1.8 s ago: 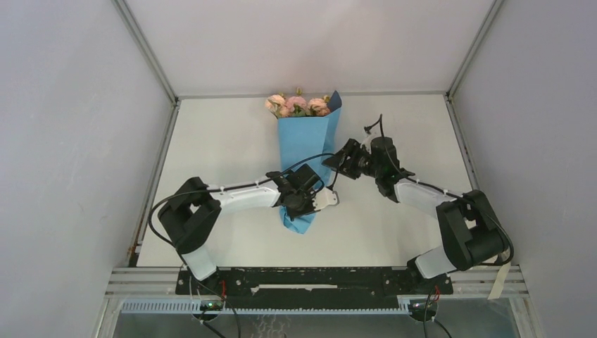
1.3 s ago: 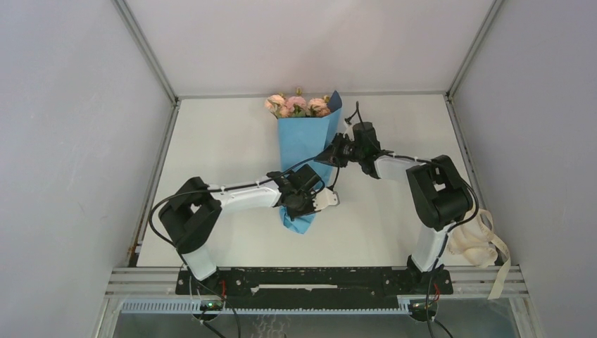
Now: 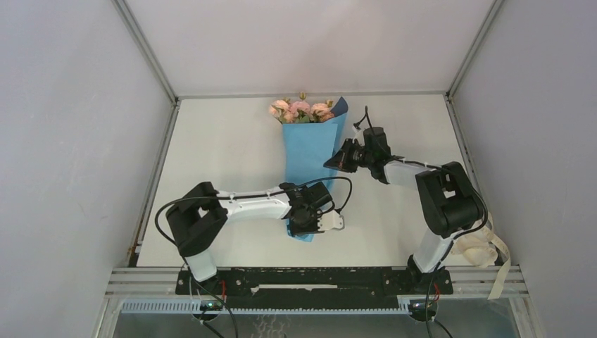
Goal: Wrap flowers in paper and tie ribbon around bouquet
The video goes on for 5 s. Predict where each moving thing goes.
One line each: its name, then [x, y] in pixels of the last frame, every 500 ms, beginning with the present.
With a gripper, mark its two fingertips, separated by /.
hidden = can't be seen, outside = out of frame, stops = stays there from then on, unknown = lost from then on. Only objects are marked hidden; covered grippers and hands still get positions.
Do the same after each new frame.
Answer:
cream ribbon: [479, 246] [479, 246] [479, 246] [479, 246] [479, 246] [479, 246] [459, 158] [416, 175] [416, 196] [418, 198] [418, 202]
robot's left gripper: [301, 230]/[301, 235] [313, 228]/[312, 239] [312, 216]/[313, 224] [316, 222]/[317, 231] stops
robot's right gripper: [326, 164]/[326, 164] [333, 175]/[333, 175] [334, 175]/[334, 175] [357, 163]/[366, 167] [453, 204]/[462, 218] [448, 209]/[448, 209] [481, 100]/[481, 100] [398, 149]/[398, 149] [457, 174]/[466, 191] [390, 161]/[410, 168] [389, 167]/[389, 167]

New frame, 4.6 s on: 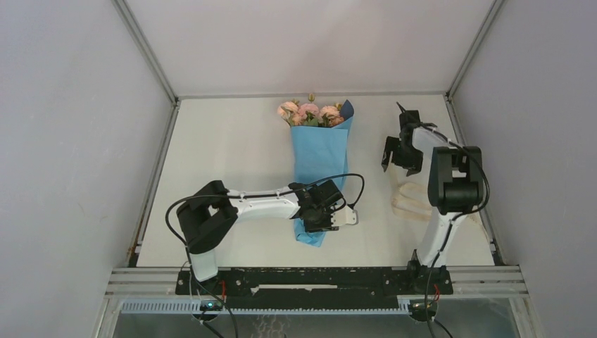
cream ribbon: [418, 198] [418, 203] [418, 206] [418, 206] [418, 206] [418, 206] [414, 211] [402, 224] [387, 227] [369, 224] [349, 207]
robot's left gripper: [316, 222]/[316, 231] [316, 222]/[316, 231] [316, 222]/[316, 231] [316, 222]/[316, 231] [316, 220]/[315, 231] [359, 193]/[357, 214] [360, 210]/[360, 210] [315, 264]/[315, 264] [266, 259]/[266, 259] [256, 210]/[256, 210] [221, 141]/[221, 141]
robot's right gripper: [387, 169]/[407, 174] [380, 176]/[380, 176] [352, 189]/[374, 189] [334, 168]/[351, 174] [334, 172]/[334, 172] [335, 168]/[335, 168] [336, 171]/[336, 171] [339, 170]/[339, 170] [340, 165]/[340, 165] [341, 166]/[341, 166] [336, 179]/[336, 179]

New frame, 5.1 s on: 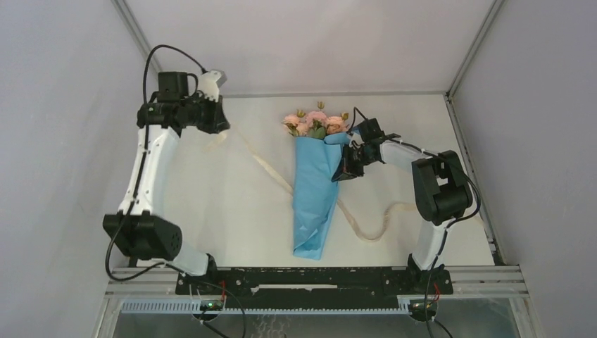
cream ribbon: [343, 202] [355, 208] [356, 209] [358, 209] [358, 209] [349, 199] [334, 189] [330, 187] [327, 184] [324, 179] [323, 178]
robot's left gripper: [231, 126]/[231, 126] [329, 198]/[329, 198] [336, 200]/[336, 200] [331, 206]/[331, 206] [331, 206]/[331, 206] [329, 204]/[329, 204] [325, 202]/[325, 202] [319, 209]/[319, 209] [338, 157]/[338, 157] [324, 142]/[324, 142] [319, 144]/[319, 144]
robot's right gripper: [333, 180]/[333, 180] [330, 178]/[341, 182] [355, 163]/[377, 170] [417, 142]/[439, 158] [381, 200]/[399, 213] [387, 187]/[387, 187] [326, 135]/[326, 135] [303, 170]/[303, 170] [306, 184]/[306, 184] [309, 186]/[310, 185] [308, 175]/[312, 175]

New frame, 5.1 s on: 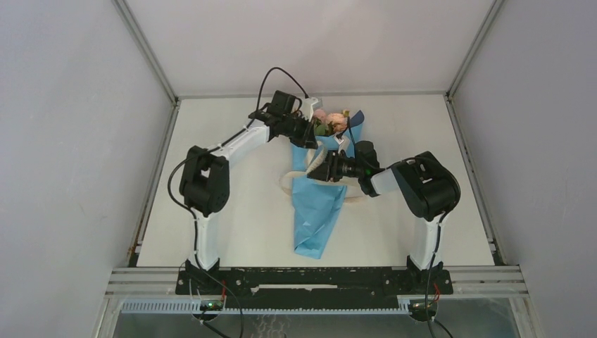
robot's left gripper: [318, 147]/[318, 147] [318, 160]/[318, 160] [310, 154]/[310, 154] [300, 141]/[307, 149] [310, 166]/[316, 173] [312, 169]/[316, 173] [311, 178]/[311, 178] [297, 185]/[297, 185] [284, 188]/[290, 198] [308, 189]/[310, 204] [314, 188]/[314, 188]
robot's right gripper: [308, 174]/[312, 174] [312, 170]/[317, 170] [319, 168]/[319, 168] [319, 168]/[319, 168] [319, 169]/[319, 169] [320, 171]/[320, 171] [325, 168]/[325, 168] [321, 174]/[321, 174] [320, 178]/[320, 178] [320, 180]/[320, 180] [321, 191]/[321, 191]

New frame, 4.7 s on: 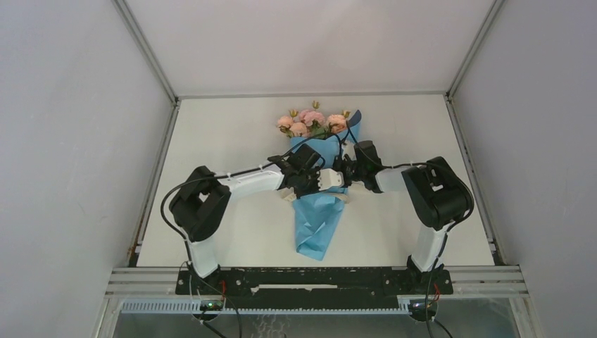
robot's left gripper: [310, 192]/[310, 192] [320, 179]/[320, 179] [319, 187]/[319, 187] [321, 189]/[321, 189] [322, 189]/[322, 189] [323, 188]/[323, 188] [322, 185]/[322, 185] [323, 187]/[323, 187] [312, 192]/[312, 192] stops
robot's right gripper: [319, 184]/[319, 184] [322, 200]/[324, 200] [337, 195]/[341, 197] [350, 176]/[356, 178] [341, 186]/[349, 184] [341, 176]/[346, 177] [330, 184]/[330, 184] [326, 198]/[326, 198] [348, 182]/[354, 183] [351, 185]/[358, 187] [328, 192]/[334, 190]

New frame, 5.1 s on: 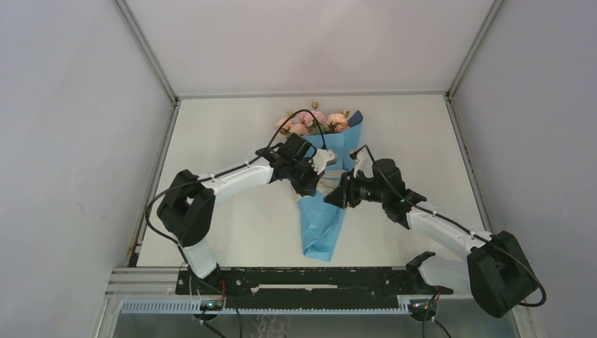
cream ribbon: [322, 186] [320, 186] [319, 187] [318, 188] [317, 189] [316, 189] [315, 189] [308, 184] [301, 185] [300, 185] [295, 188]
robot's left gripper: [315, 194]/[315, 194] [316, 197]/[316, 197] [317, 194]/[317, 194] [315, 194]/[315, 194] [310, 187]/[317, 196] [291, 171]/[299, 180] [296, 187]/[296, 187] [277, 166]/[277, 166] [252, 167]/[252, 167] [239, 179]/[239, 179] [248, 192]/[256, 200]
robot's right gripper: [324, 199]/[329, 196] [323, 190]/[329, 188] [326, 192]/[334, 189] [323, 198]/[329, 196] [324, 198]/[324, 198] [324, 201]/[324, 201] [325, 201]/[325, 201] [327, 223]/[327, 223] [351, 214]/[351, 214] [374, 201]/[374, 201] [331, 192]/[331, 192]

